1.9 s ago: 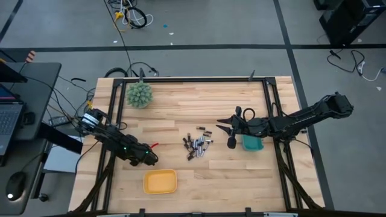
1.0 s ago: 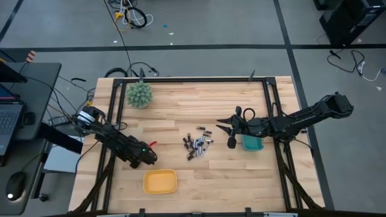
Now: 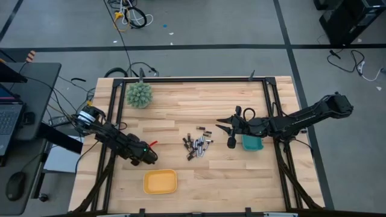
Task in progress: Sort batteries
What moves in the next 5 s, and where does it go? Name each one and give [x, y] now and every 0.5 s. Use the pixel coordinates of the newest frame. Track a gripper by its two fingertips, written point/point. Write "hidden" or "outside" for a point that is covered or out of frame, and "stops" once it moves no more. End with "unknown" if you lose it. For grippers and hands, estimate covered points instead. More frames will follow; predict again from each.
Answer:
robot's left gripper: [119, 153]/[119, 153] [116, 152]/[116, 152] [117, 152]/[117, 152] [117, 152]/[117, 152] [117, 152]/[117, 152] [119, 152]/[119, 152] [116, 152]/[116, 152] [119, 150]/[119, 150] [126, 149]/[126, 149] [124, 152]/[128, 153] [132, 154]/[136, 156]

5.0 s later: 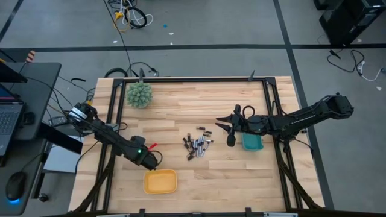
robot's left gripper: [132, 154]/[136, 156] [136, 154]/[138, 155] [135, 152]/[135, 152] [136, 151]/[136, 151] [138, 150]/[138, 150] [144, 149]/[144, 149] [160, 174]/[160, 174] [157, 177]/[157, 177] [155, 181]/[155, 181] [157, 177]/[157, 179] [158, 174]/[158, 177]

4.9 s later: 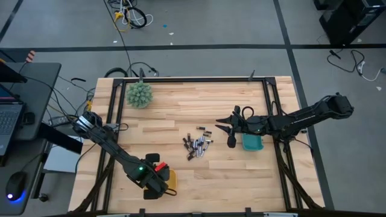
robot's left gripper: [158, 175]/[158, 179] [172, 147]/[172, 150] [185, 138]/[183, 140] [186, 137]/[184, 140] [184, 137]/[183, 140] [187, 136]/[185, 140] [187, 136]/[185, 141] [186, 138]/[183, 142] stops
robot's right gripper: [215, 125]/[216, 122] [214, 126]/[215, 123] [214, 131]/[215, 128] stops

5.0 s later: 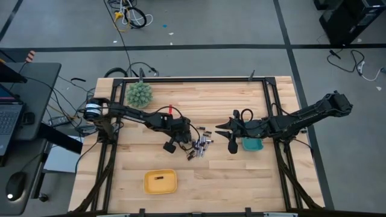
black and copper battery: [201, 128] [202, 127] [203, 125] [206, 118] [209, 112] [212, 105] [216, 99] [219, 94] [222, 88] [223, 84] [224, 83]
black and copper battery: hidden hidden [199, 127] [204, 122] [209, 117] [215, 112] [220, 108] [226, 103] [231, 99] [237, 95] [242, 90]
silver battery: [206, 146] [209, 147] [213, 149] [220, 152] [226, 155] [232, 158] [239, 161] [246, 164] [253, 167] [261, 171] [268, 174]
black and copper battery: [184, 148] [182, 151] [178, 158] [174, 166] [173, 168] stops
robot's left gripper: [185, 139]/[185, 140] [181, 143]/[181, 143] [176, 148]/[176, 148] [176, 150]/[176, 150] [176, 150]/[176, 150] [179, 150]/[179, 150] [189, 148]/[189, 148] [192, 148]/[192, 148] [191, 147]/[192, 152] [191, 149]/[192, 154] [192, 150]/[192, 155]
robot's right gripper: [215, 132]/[216, 128] [215, 132]/[216, 128] [216, 132]/[216, 129] [216, 132]/[216, 129] [216, 132]/[216, 129] [216, 133]/[217, 129] [217, 134]/[217, 130] [219, 136]/[219, 132] [220, 136]/[221, 133] [221, 138]/[221, 135] [221, 139]/[221, 136]

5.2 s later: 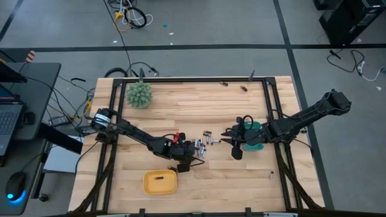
robot's left gripper: [190, 150]/[190, 155] [187, 151]/[187, 153] [187, 151]/[187, 152] [187, 149]/[187, 149] [188, 148]/[188, 148] [189, 146]/[188, 150] [189, 145]/[189, 149] [189, 147]/[189, 147] [190, 147]/[190, 148] [192, 148]/[192, 148] [172, 171]/[172, 172]

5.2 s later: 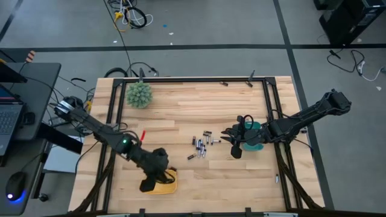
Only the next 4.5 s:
robot's left gripper: [166, 179]/[165, 180] [156, 184]/[156, 184] [154, 185]/[154, 186] [153, 184]/[154, 188] [161, 183]/[161, 186] [175, 164]/[175, 168] [180, 146]/[180, 149] [175, 121]/[176, 125] [165, 121]/[166, 125] [166, 123]/[168, 126]
robot's right gripper: [221, 137]/[221, 134] [221, 137]/[221, 134] [221, 137]/[221, 134] [221, 138]/[221, 134] [219, 138]/[219, 134] [217, 137]/[218, 133] [214, 142]/[214, 138] [197, 148]/[197, 144] [193, 152]/[193, 148] [189, 158]/[188, 151]

